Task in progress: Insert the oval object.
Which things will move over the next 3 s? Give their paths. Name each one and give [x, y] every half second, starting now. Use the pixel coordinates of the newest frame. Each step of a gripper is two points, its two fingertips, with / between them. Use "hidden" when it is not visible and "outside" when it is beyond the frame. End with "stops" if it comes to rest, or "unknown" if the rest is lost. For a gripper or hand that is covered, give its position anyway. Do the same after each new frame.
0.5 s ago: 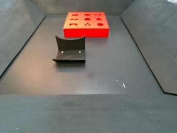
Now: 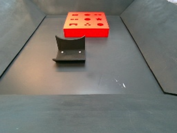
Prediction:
yellow oval peg: hidden hidden hidden [87, 2] [88, 5] [90, 7] [88, 10]
robot gripper: outside outside outside outside outside [87, 4]/[94, 4] [85, 8]/[92, 8]

